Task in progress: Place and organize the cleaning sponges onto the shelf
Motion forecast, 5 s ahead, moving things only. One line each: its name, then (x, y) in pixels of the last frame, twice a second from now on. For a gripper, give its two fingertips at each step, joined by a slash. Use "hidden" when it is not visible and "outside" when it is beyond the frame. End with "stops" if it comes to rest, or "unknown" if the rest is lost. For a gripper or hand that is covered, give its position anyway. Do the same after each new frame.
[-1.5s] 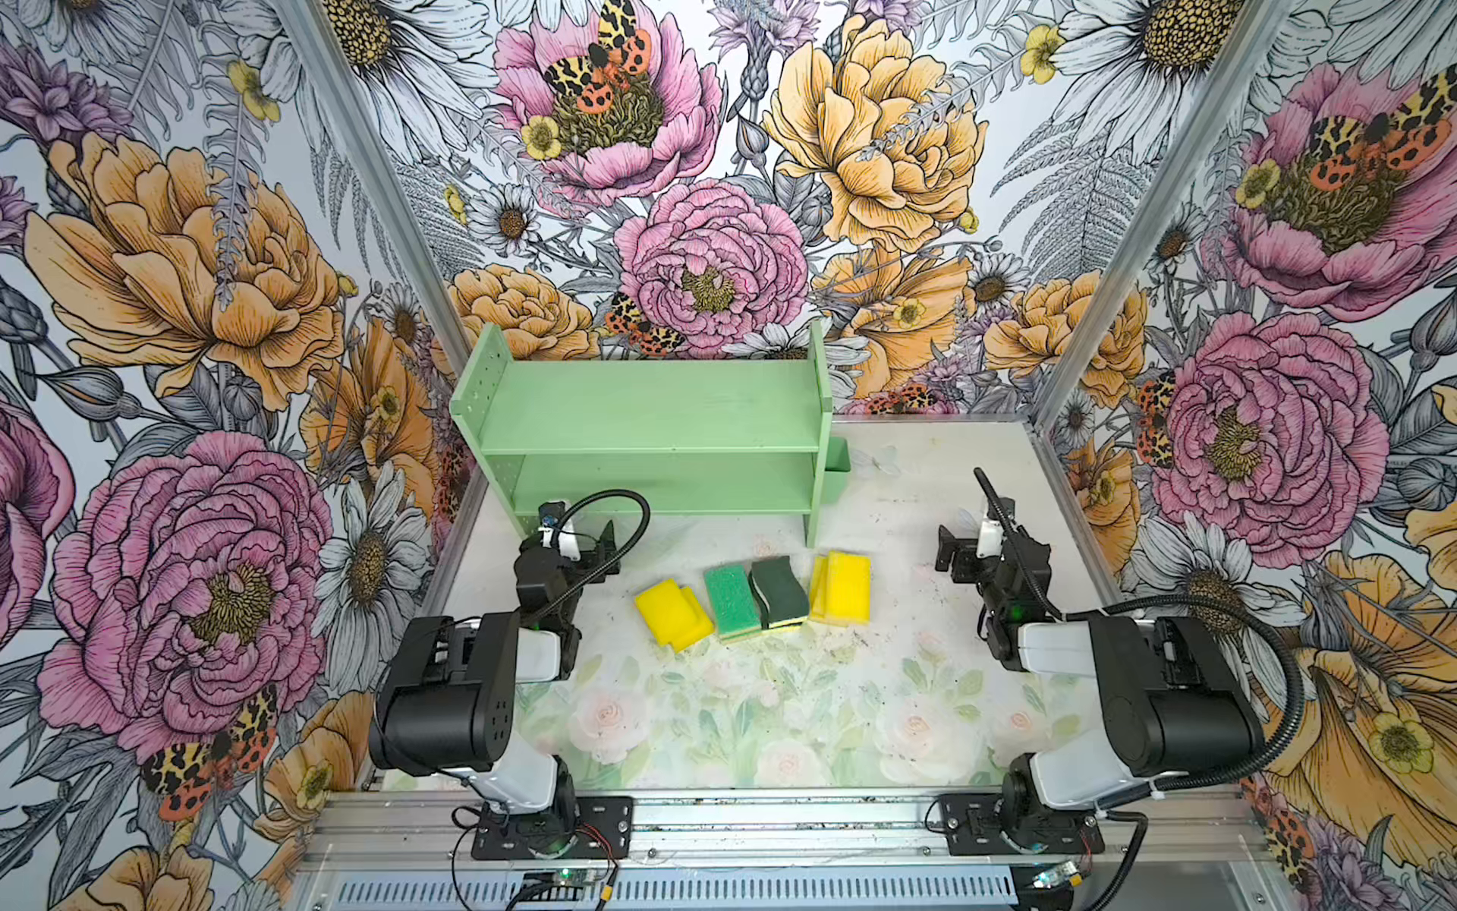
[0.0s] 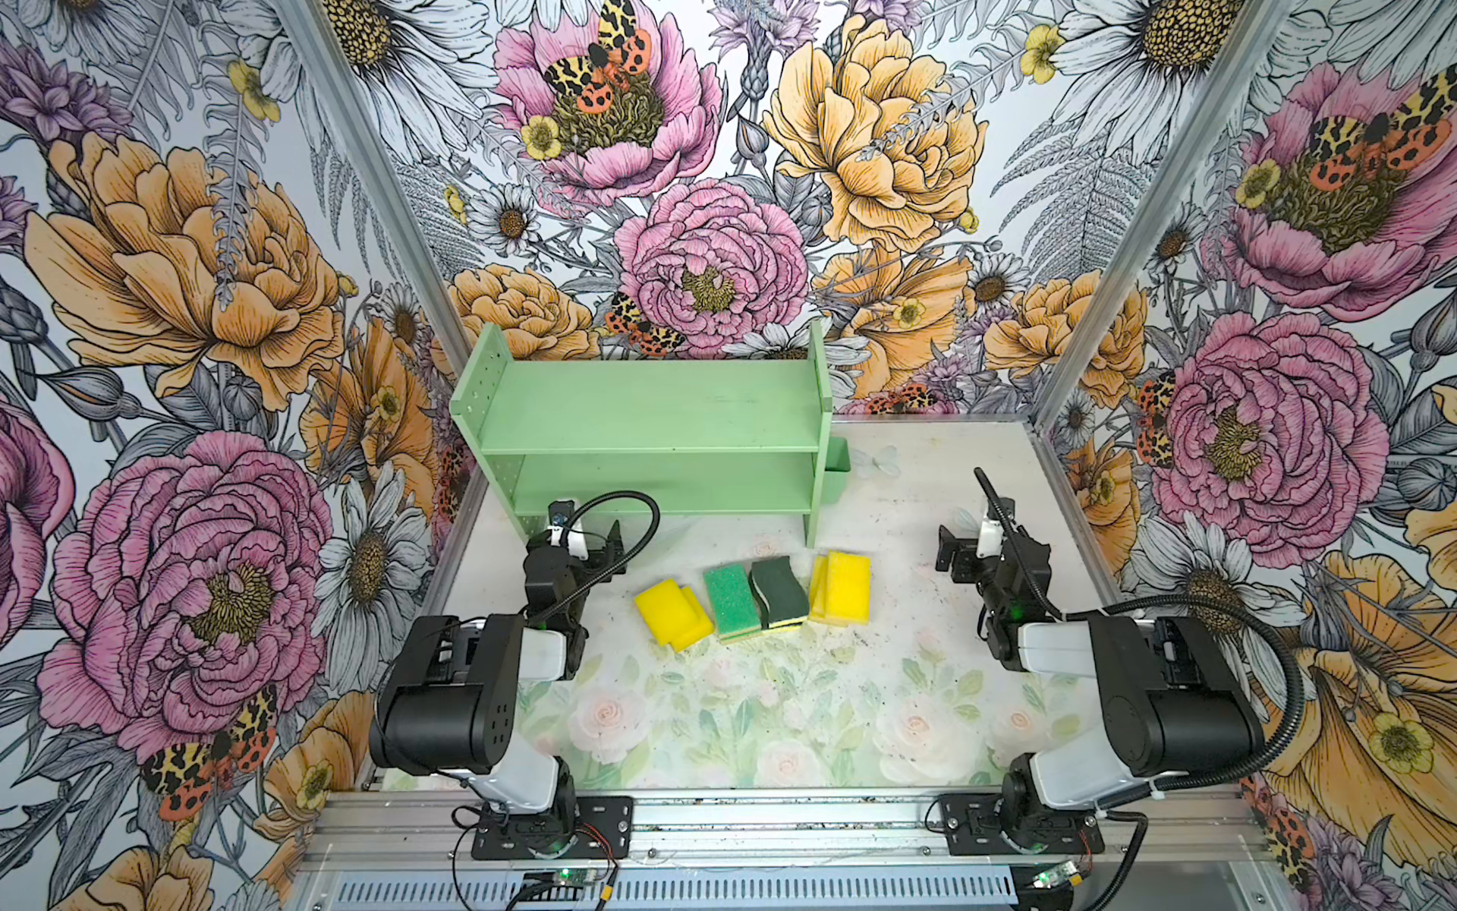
robot's left gripper: (562, 526)/(618, 524) (547, 505)/(612, 502) (556, 563)/(614, 544) (613, 599)/(668, 583) (617, 614)/(670, 586) (634, 617)/(687, 588) (639, 619)/(692, 591) (647, 618)/(700, 591) (648, 622)/(701, 595) (651, 631)/(704, 605) (654, 632)/(701, 609)
robot's right gripper: (943, 528)/(1000, 530) (943, 528)/(1000, 530) (946, 527)/(998, 529) (942, 510)/(994, 508) (890, 543)/(933, 537) (880, 548)/(919, 542) stops

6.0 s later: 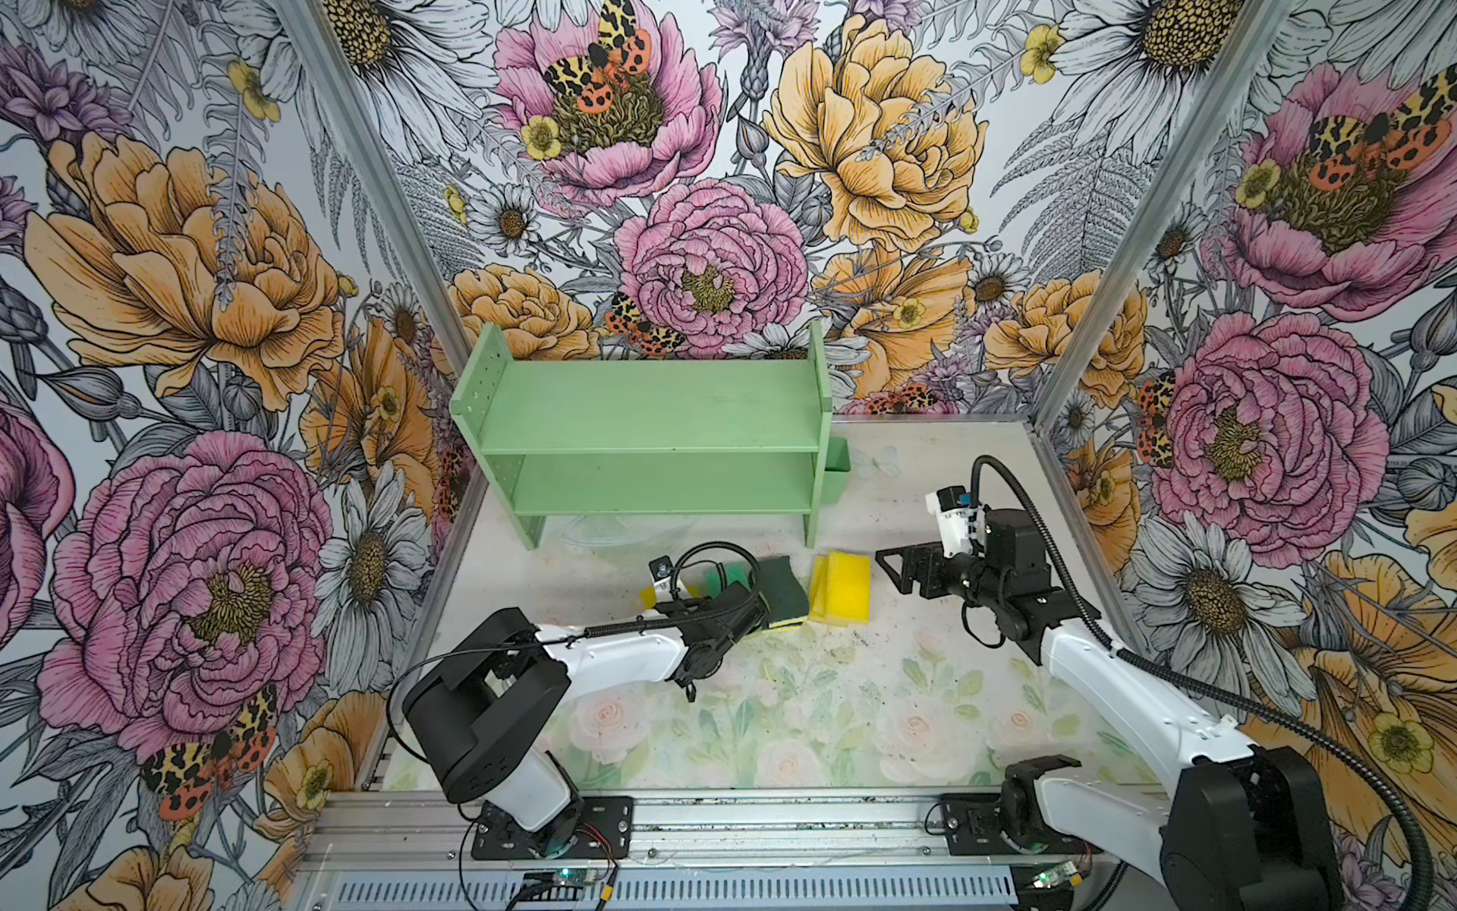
yellow sponge: (669, 606) (683, 590) (713, 549) (715, 510) (742, 499) (756, 490) (760, 488) stops
robot's left gripper: (660, 628)/(696, 612) (674, 610)/(708, 600) (699, 569)/(737, 567) (702, 531)/(739, 530) (724, 512)/(760, 513) (738, 505)/(773, 506) (747, 505)/(781, 506) stops

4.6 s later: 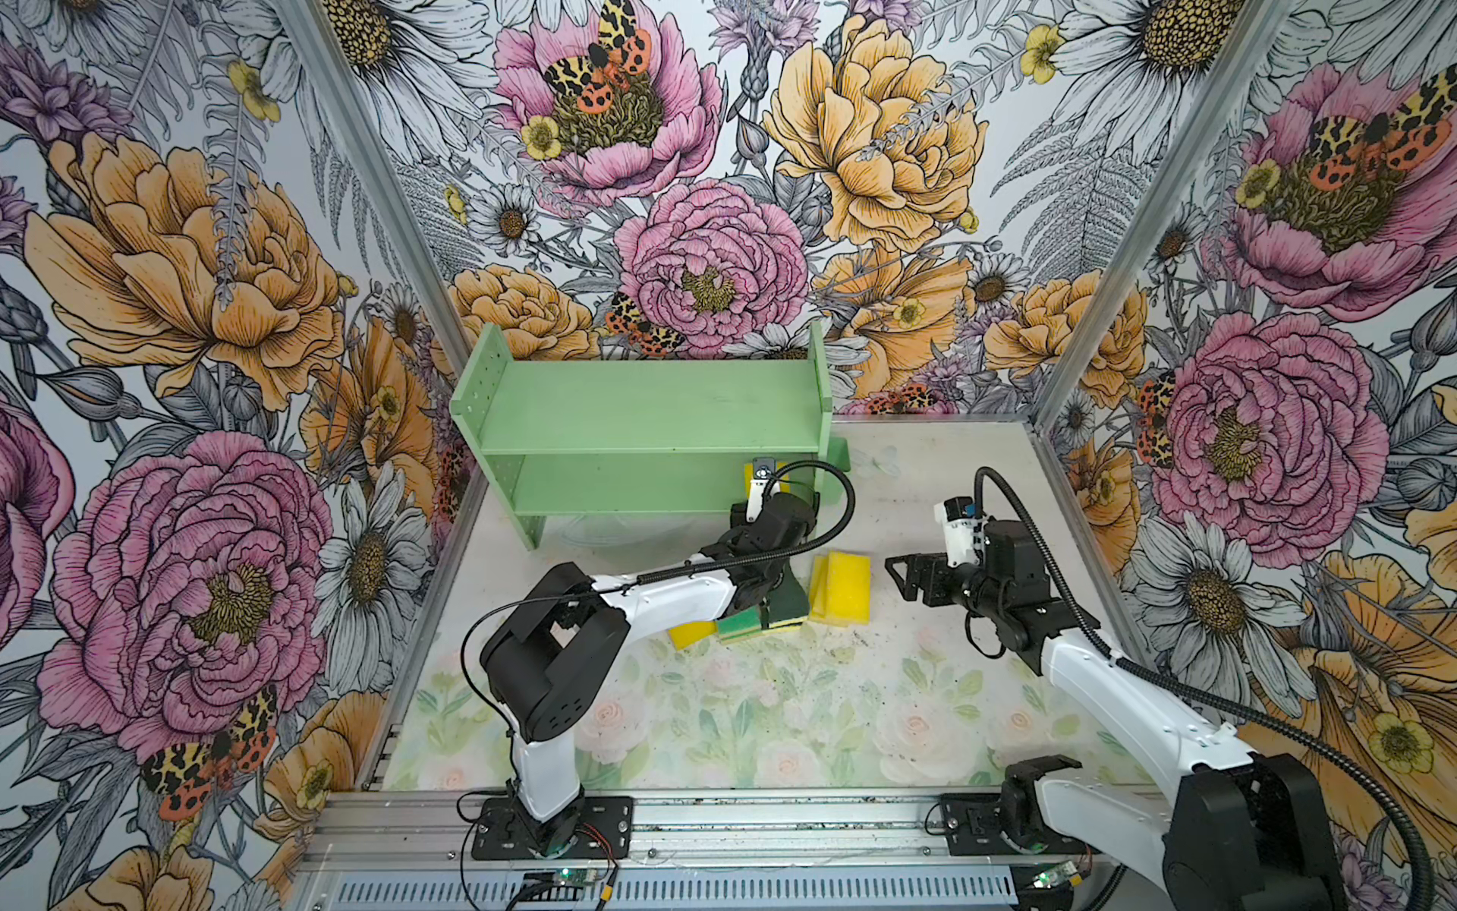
robot's left gripper: (752, 503)/(787, 503) (750, 503)/(788, 504) (746, 503)/(793, 504) (744, 503)/(794, 504) (735, 509)/(789, 510) (739, 509)/(794, 511) (743, 506)/(800, 510) (740, 496)/(799, 499) (736, 500)/(793, 504) (751, 538)/(798, 543) (770, 532)/(810, 536)

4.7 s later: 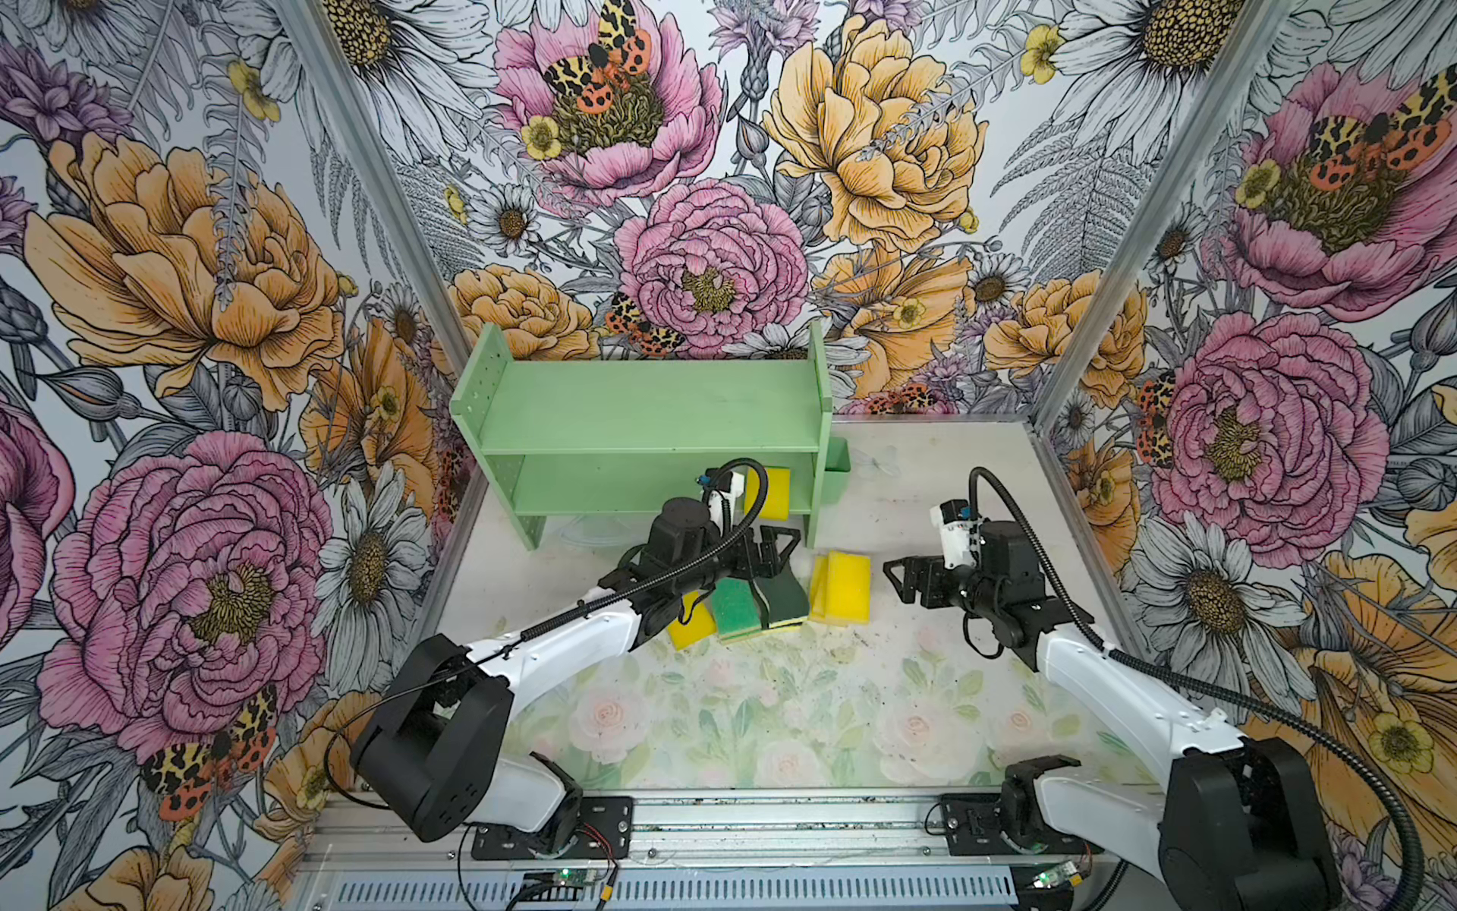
robot's left gripper: (756, 533)/(799, 536) (773, 532)/(813, 536) (778, 525)/(818, 532) (779, 523)/(819, 530) (779, 520)/(820, 527) (780, 515)/(822, 523) (782, 512)/(824, 521) (782, 507)/(825, 515) (784, 507)/(826, 516) (779, 504)/(823, 512) (771, 506)/(816, 513)

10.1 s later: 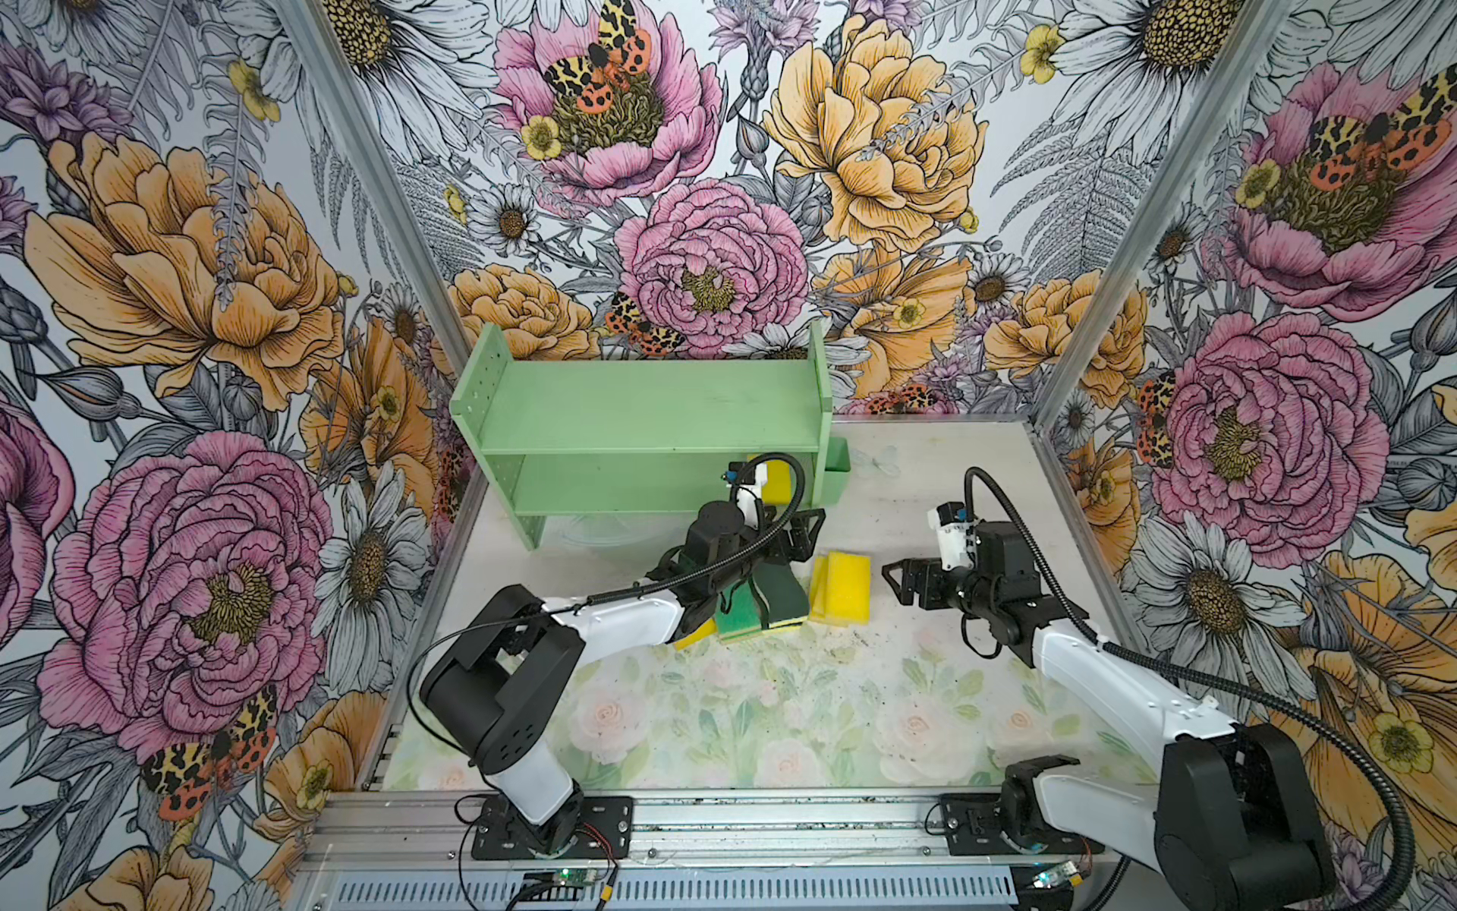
robot's left gripper: (779, 510)/(824, 514) (701, 556)/(754, 549) (648, 633)/(701, 605) (625, 662)/(677, 631) (594, 666)/(644, 630) (597, 654)/(648, 618) (624, 629)/(672, 592) (650, 626)/(698, 593) (644, 635)/(693, 604) (641, 630)/(694, 608) (655, 628)/(709, 612)
robot's right gripper: (884, 570)/(926, 568) (881, 571)/(923, 569) (874, 576)/(913, 576) (872, 578)/(911, 577) (870, 583)/(909, 584) stops

